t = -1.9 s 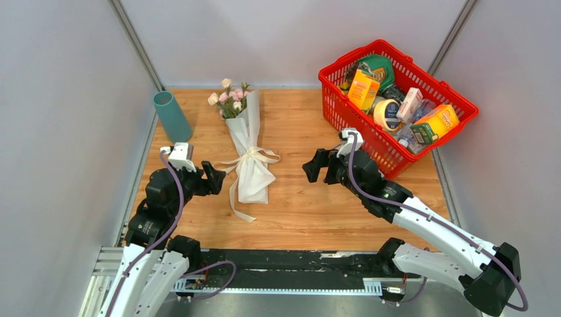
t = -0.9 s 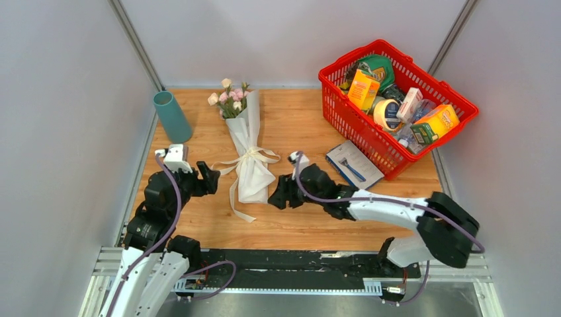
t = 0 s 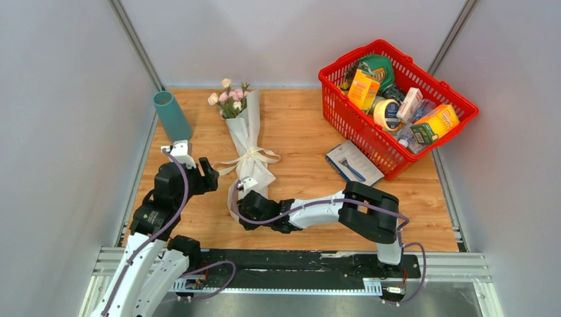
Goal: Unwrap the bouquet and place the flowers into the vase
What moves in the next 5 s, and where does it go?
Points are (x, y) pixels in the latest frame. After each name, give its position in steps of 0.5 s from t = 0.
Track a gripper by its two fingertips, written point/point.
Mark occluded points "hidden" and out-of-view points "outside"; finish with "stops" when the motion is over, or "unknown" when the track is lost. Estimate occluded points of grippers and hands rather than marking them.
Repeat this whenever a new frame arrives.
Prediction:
bouquet of pink roses in white paper: (245, 143) (245, 143) (245, 143) (245, 143) (245, 143) (244, 144) (242, 145) (240, 145) (242, 147) (244, 155) (236, 162)
cream ribbon: (246, 172) (246, 172) (246, 171) (246, 171) (245, 169) (242, 169) (239, 170) (237, 169) (235, 167) (233, 172) (230, 180)
robot's left gripper: (199, 174)/(217, 172) (214, 181)/(231, 177) (222, 196)/(238, 189) (240, 193)/(240, 193) (236, 190)/(236, 190) (230, 187)/(230, 187) (225, 181)/(225, 181) (223, 178)/(223, 178) (209, 165)/(209, 165) (195, 162)/(195, 162) (194, 164)/(194, 164)
robot's right gripper: (241, 220)/(244, 218) (242, 217)/(242, 217) (234, 212)/(234, 212) (235, 213)/(236, 213) (242, 191)/(257, 187) (259, 165)/(273, 163) (255, 159)/(270, 154) (251, 163)/(265, 157) (258, 164)/(262, 163) (269, 170)/(275, 169) (271, 179)/(279, 178)

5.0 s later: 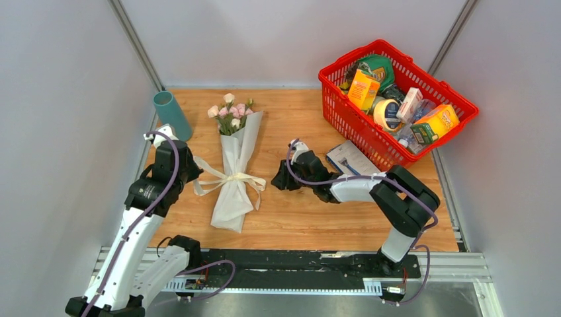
bouquet of pink roses in white paper: (235, 163) (235, 163) (235, 163) (233, 164) (231, 164) (240, 164) (255, 164) (253, 164) (247, 164) (256, 164) (260, 164)
cream ribbon: (230, 181) (230, 181) (230, 181) (239, 177) (248, 172) (263, 166) (278, 163) (264, 165) (266, 161) (266, 161) (254, 171)
robot's left gripper: (194, 164)/(194, 164) (197, 164)/(197, 164) (197, 166)/(197, 166) (177, 161)/(177, 161) (169, 153)/(169, 153) (180, 159)/(180, 159) (183, 163)/(183, 163) (181, 156)/(181, 156) (145, 134)/(145, 134) (124, 139)/(124, 139) (139, 148)/(149, 137)
robot's right gripper: (271, 182)/(279, 180) (254, 193)/(263, 191) (260, 191)/(260, 191) (287, 179)/(288, 179) (315, 164)/(316, 164) (367, 141)/(367, 141) (393, 135)/(393, 135) (335, 138)/(336, 138) (387, 138)/(387, 138) (392, 130)/(392, 130) (338, 136)/(339, 136)

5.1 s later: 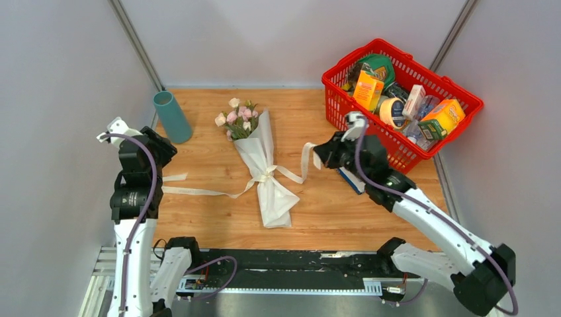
bouquet of pink roses in white paper: (260, 164) (260, 164) (260, 164) (262, 166) (263, 166) (259, 167) (251, 169) stops
cream ribbon: (247, 177) (241, 181) (241, 181) (242, 182) (243, 182) (242, 182) (239, 183) stops
robot's left gripper: (156, 149)/(167, 139) (219, 189)/(227, 182) (245, 202)/(254, 196) (260, 206)/(268, 201) (262, 205)/(272, 201) (269, 207)/(272, 206) (259, 208)/(259, 208) (258, 209)/(258, 209) stops
robot's right gripper: (316, 148)/(316, 148) (302, 171)/(314, 169) (287, 168)/(292, 166) (280, 170)/(285, 167) (280, 179)/(284, 176) (280, 189)/(286, 185) (273, 183)/(278, 179) (260, 186)/(263, 181) (259, 182)/(262, 177) (259, 184)/(262, 178) (260, 179)/(261, 179)

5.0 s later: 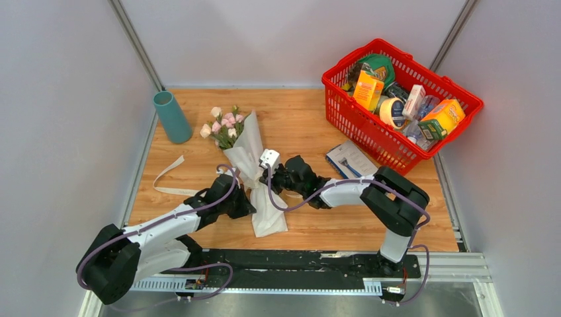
cream ribbon: (237, 184) (238, 183) (243, 181) (243, 181) (244, 181) (245, 180) (251, 177) (257, 168) (272, 148) (290, 125) (307, 119)
robot's right gripper: (260, 178)/(260, 178) (264, 175)/(264, 175) (275, 167)/(275, 167) (267, 175)/(273, 166) (267, 181)/(270, 172) (272, 165)/(273, 163) (285, 156)/(285, 156) (305, 133)/(306, 133) (329, 90)/(329, 90) (337, 49)/(338, 49) (335, 32)/(335, 32)

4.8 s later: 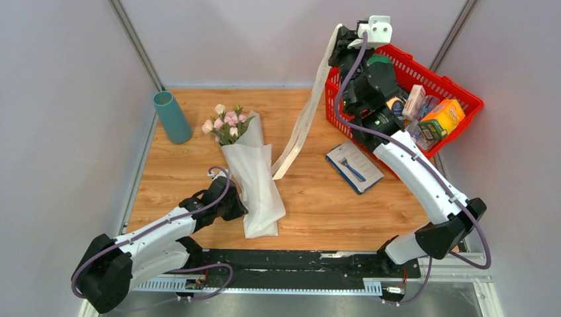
cream ribbon: (309, 105) (303, 149) (303, 162) (303, 162) (304, 161) (301, 156) (300, 153) (300, 153) (300, 153) (300, 153) (299, 147)
robot's right gripper: (341, 27)/(341, 27) (309, 122)/(309, 122) (298, 162)/(312, 163) (295, 158)/(311, 164) (292, 147)/(305, 155) (297, 138)/(297, 138) (289, 89)/(289, 90) (290, 112)/(305, 120) (286, 146)/(299, 160) (281, 160)/(292, 175) (285, 153)/(289, 158)

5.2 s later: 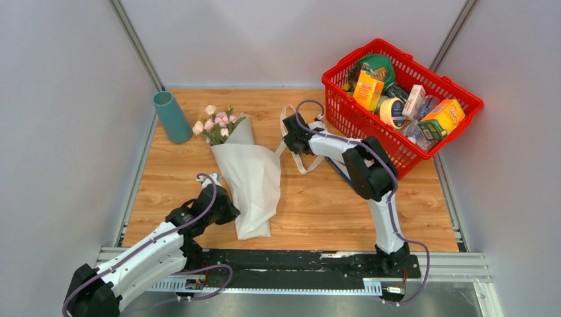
bouquet of pink roses in white paper: (240, 171) (236, 170) (233, 170) (229, 170) (230, 170) (231, 169) (232, 168) (232, 168) (234, 168) (238, 167) (243, 166)
cream ribbon: (298, 143) (297, 142) (296, 141) (295, 140) (294, 136) (292, 131) (294, 128) (298, 128) (300, 128) (298, 131) (295, 123)
robot's left gripper: (238, 211)/(238, 211) (238, 211)/(238, 211) (230, 209)/(230, 209) (229, 210)/(229, 210) (232, 209)/(232, 209) (233, 208)/(233, 208) (237, 207)/(237, 207) (233, 207)/(233, 207) (236, 207)/(236, 207) (242, 205)/(242, 205) (240, 204)/(246, 202)
robot's right gripper: (289, 142)/(289, 142) (285, 122)/(287, 124) (280, 128)/(290, 136) (271, 140)/(280, 149) (276, 120)/(280, 126) (283, 106)/(283, 106) (286, 91)/(286, 91) (293, 66)/(293, 66) (284, 90)/(295, 92) (276, 113)/(295, 114) (270, 163)/(285, 159)

